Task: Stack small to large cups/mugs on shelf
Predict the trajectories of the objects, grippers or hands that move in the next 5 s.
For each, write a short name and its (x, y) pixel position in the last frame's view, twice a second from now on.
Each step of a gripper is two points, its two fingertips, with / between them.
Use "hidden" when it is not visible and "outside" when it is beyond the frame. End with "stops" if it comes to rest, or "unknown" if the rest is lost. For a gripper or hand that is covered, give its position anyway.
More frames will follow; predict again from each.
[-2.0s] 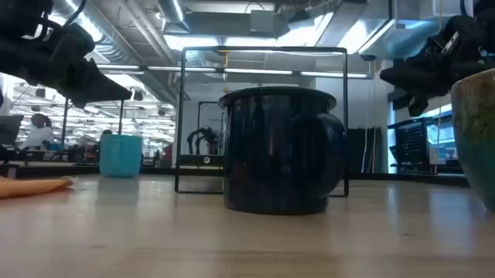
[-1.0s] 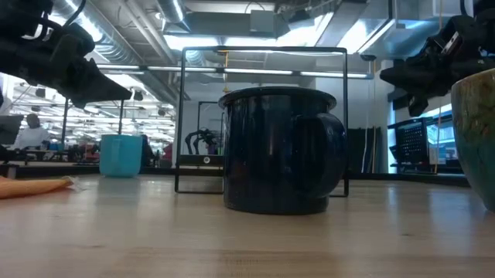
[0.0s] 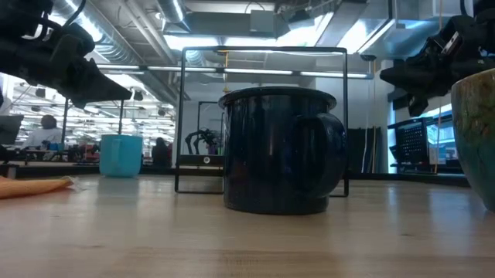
robot's right gripper: (381, 74)/(380, 75) (381, 74)/(381, 75) (380, 56)/(380, 58) (397, 14)/(396, 15) (396, 15)/(395, 16) (395, 16)/(395, 17) (394, 19)/(393, 20) (394, 18)/(393, 19) (394, 19)/(393, 20) (390, 27)/(389, 28) (388, 31)/(387, 32)

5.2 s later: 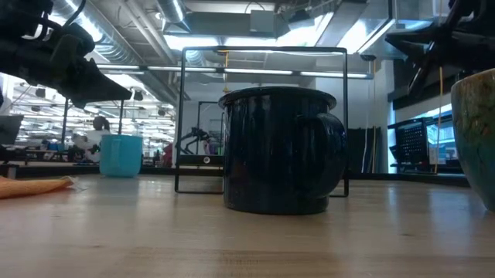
robot's right gripper: (385, 36)/(385, 37) (384, 41)/(383, 42) (383, 42)/(383, 43) (380, 52)/(380, 53) (378, 61)/(378, 62) (376, 84)/(376, 85) (376, 90)/(376, 91) stops

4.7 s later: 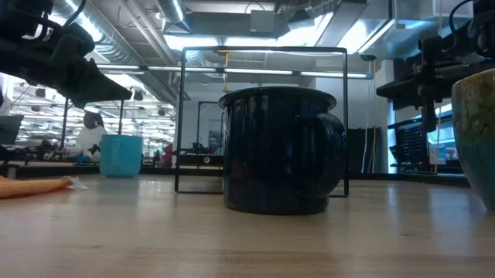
robot's left gripper: (130, 97)/(130, 96) (130, 97)/(130, 96) (131, 94)/(131, 94) (138, 57)/(138, 56) (138, 57)/(138, 55) (138, 57)/(138, 55) (138, 51)/(138, 49) (137, 54)/(137, 52) (115, 35)/(115, 34) (105, 81)/(105, 81) (98, 97)/(96, 97)
robot's right gripper: (376, 91)/(376, 92) (376, 90)/(376, 92) (376, 88)/(376, 89) (376, 88)/(376, 89) (376, 89)/(376, 90) (376, 89)/(376, 90) (376, 89)/(376, 90) (376, 89)/(376, 90) (376, 77)/(376, 79) (402, 6)/(401, 8) outside

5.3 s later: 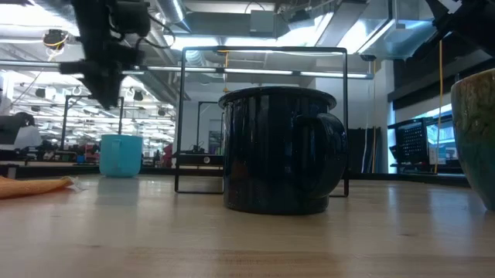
small turquoise mug: (121, 156) (121, 156) (121, 156) (119, 156) (115, 156) (122, 148) (171, 107) (210, 75) hidden hidden hidden
robot's left gripper: (116, 107)/(109, 110) (117, 104)/(114, 109) (117, 110)/(106, 111) (111, 130)/(101, 130) (103, 144)/(95, 146) (103, 146)/(101, 146) (151, 105)/(151, 105) (223, 73)/(223, 72) (260, 102)/(260, 102) (262, 128)/(262, 128) (264, 128)/(264, 128)
robot's right gripper: outside outside outside outside (405, 1)/(404, 3) (398, 13)/(397, 15) (395, 19)/(395, 20) (391, 25)/(391, 27) stops

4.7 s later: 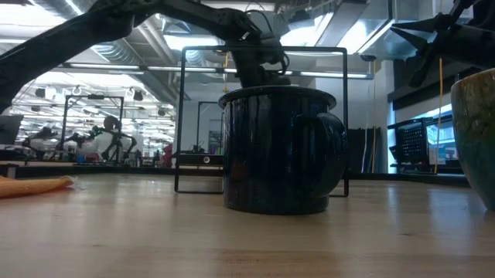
robot's left gripper: (265, 127)/(265, 127) (266, 128)/(266, 128) (265, 129)/(266, 128) (267, 128)/(271, 127) (272, 126)/(276, 125) (274, 123)/(278, 121) (289, 75)/(291, 73) (296, 109)/(296, 109) (287, 113)/(287, 113) (290, 124)/(290, 124) (283, 127)/(283, 127)

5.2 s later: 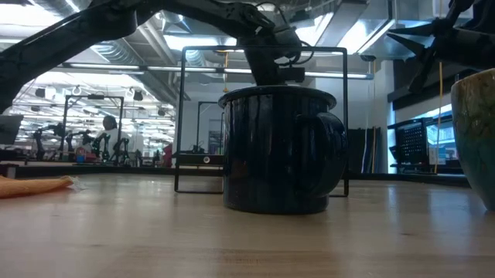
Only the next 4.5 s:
robot's left gripper: (284, 129)/(284, 129) (285, 133)/(285, 133) (284, 131)/(284, 131) (293, 86)/(293, 86) (241, 56)/(243, 53) (173, 22)/(187, 16) (118, 34)/(144, 25) (178, 39)/(205, 21) (242, 101)/(271, 83) (207, 63)/(236, 49)
robot's right gripper: (388, 31)/(387, 33) (387, 32)/(387, 33) (387, 33)/(386, 34) (385, 37)/(385, 38) (391, 23)/(389, 27) (388, 28)/(386, 34) (385, 37)/(383, 42) (385, 36)/(383, 42) (390, 29)/(387, 35) (389, 34)/(386, 40)

